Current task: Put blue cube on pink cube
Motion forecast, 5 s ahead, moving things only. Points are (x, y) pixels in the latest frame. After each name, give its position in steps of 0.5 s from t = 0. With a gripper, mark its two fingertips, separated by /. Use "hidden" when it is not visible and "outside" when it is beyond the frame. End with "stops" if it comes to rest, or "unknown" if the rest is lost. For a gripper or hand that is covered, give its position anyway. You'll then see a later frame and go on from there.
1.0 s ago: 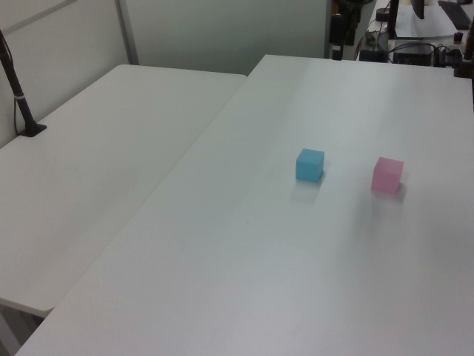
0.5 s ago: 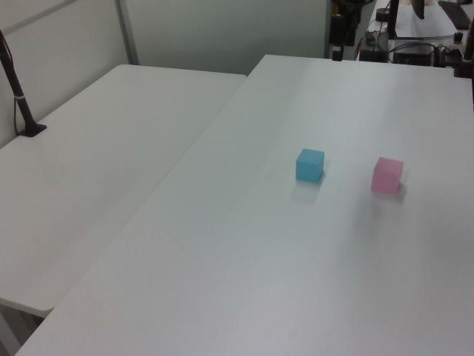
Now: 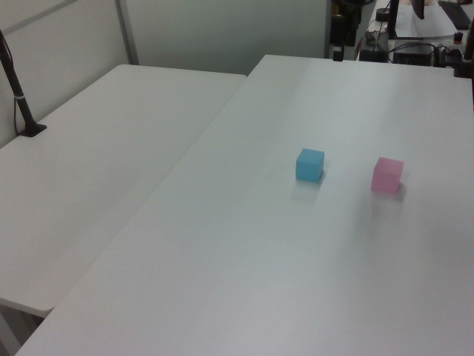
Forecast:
blue cube: (310, 165) (310, 165) (310, 165) (310, 165) (310, 165) (310, 165) (310, 165) (310, 164) (314, 127) (324, 77) (345, 59)
gripper: (350, 47)/(338, 61) (347, 54)/(336, 69) (336, 72)/(325, 87) (322, 111)/(312, 128) (318, 135)/(309, 153) (316, 146)/(307, 164) (318, 156)/(309, 174) (314, 159)/(308, 172) (314, 132)/(308, 144) (333, 65)/(324, 75) (343, 55)/(335, 65)

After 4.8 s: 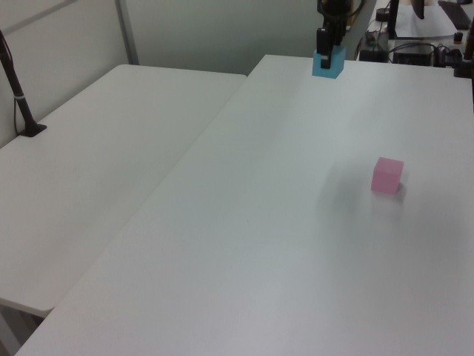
blue cube: (329, 62) (370, 56) (400, 77) (406, 88) (400, 120) (394, 147) (391, 151) stops
gripper: (334, 58)/(326, 68) (375, 54)/(369, 63) (405, 75)/(403, 86) (408, 85)/(405, 96) (404, 126)/(399, 138) (395, 142)/(390, 155) (395, 145)/(389, 158) (396, 146)/(388, 161) (399, 119)/(388, 138) (397, 52)/(385, 69) (374, 54)/(363, 70)

